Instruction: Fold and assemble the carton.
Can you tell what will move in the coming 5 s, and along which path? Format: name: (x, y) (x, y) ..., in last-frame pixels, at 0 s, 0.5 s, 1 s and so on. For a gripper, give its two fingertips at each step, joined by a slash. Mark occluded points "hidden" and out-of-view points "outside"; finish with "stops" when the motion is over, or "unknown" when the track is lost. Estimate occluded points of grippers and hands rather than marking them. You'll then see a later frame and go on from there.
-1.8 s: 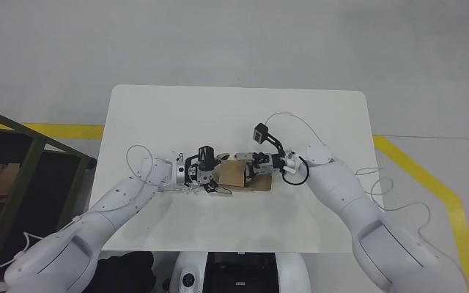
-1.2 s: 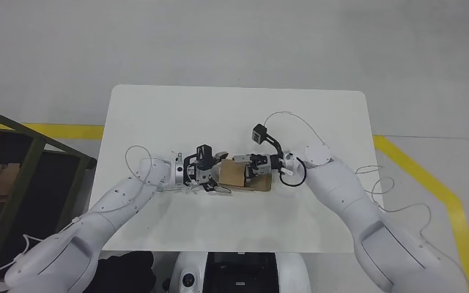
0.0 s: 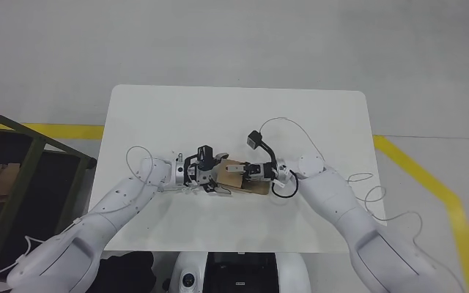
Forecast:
robot's right gripper: (228, 168)/(229, 178) (225, 166)/(227, 176) (225, 165)/(227, 176) (231, 163)/(229, 173) (228, 161)/(226, 175) (234, 166)/(234, 175) (242, 179)/(242, 180) (242, 178)/(242, 178) (236, 171)/(236, 171) (234, 169)/(234, 170) (231, 167)/(231, 167)

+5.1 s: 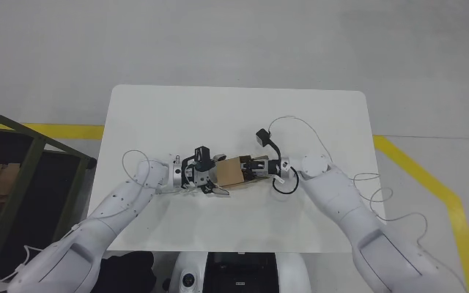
brown cardboard carton: (239, 171) (236, 170) (236, 169) (240, 168) (245, 169) (246, 172) stops
robot's left gripper: (225, 156)/(228, 195) (225, 155)/(229, 193) (226, 155)/(229, 192) (225, 156)/(227, 193) (223, 155)/(226, 194) (225, 156)/(229, 195) (230, 156)/(231, 196) (235, 155)/(234, 194) (238, 161)/(237, 187) (235, 157)/(236, 185) (235, 156)/(236, 186)
robot's right gripper: (231, 167)/(231, 167) (224, 173)/(224, 173) (222, 169)/(222, 169) (229, 167)/(229, 167) (236, 166)/(236, 166) (239, 170)/(239, 170) (239, 175)/(239, 175) (242, 174)/(242, 174) (245, 172)/(245, 172) (263, 185)/(263, 185) (260, 184)/(260, 184)

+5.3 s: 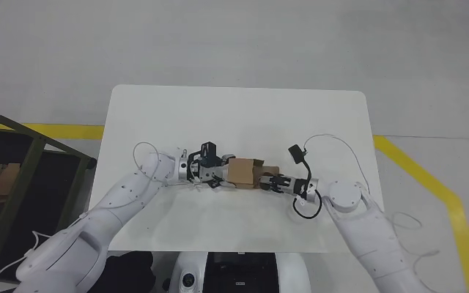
robot's right gripper: (258, 179)/(258, 179) (247, 177)/(247, 177) (270, 163)/(270, 163) (258, 160)/(258, 161) (244, 167)/(244, 167) (257, 163)/(257, 163) (259, 173)/(259, 174) (245, 168)/(245, 168) (246, 165)/(246, 165) (283, 164)/(283, 164) (282, 167)/(282, 167)

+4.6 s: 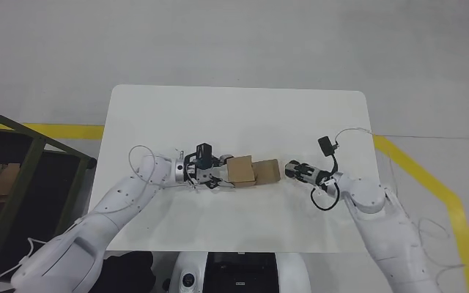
robot's right gripper: (284, 165)/(284, 165) (279, 168)/(279, 168) (259, 170)/(259, 170) (257, 168)/(258, 169) (260, 167)/(261, 169) (258, 168)/(260, 170) (257, 168)/(259, 171) (254, 167)/(255, 168) (251, 167)/(253, 169) (255, 164)/(258, 166) (251, 162)/(252, 163)

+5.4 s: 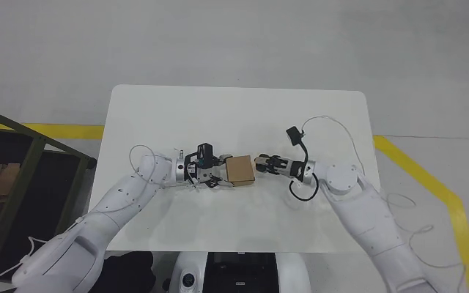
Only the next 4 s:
robot's left gripper: (233, 157)/(234, 186) (232, 156)/(234, 185) (231, 152)/(233, 189) (219, 144)/(223, 185) (188, 123)/(197, 160) (157, 97)/(173, 128) (141, 89)/(160, 119) stops
robot's right gripper: (254, 159)/(255, 161) (252, 169)/(253, 171) (259, 161)/(263, 166) (276, 149)/(280, 154) (286, 130)/(295, 130) (302, 112)/(317, 111) (311, 109)/(326, 110) stops

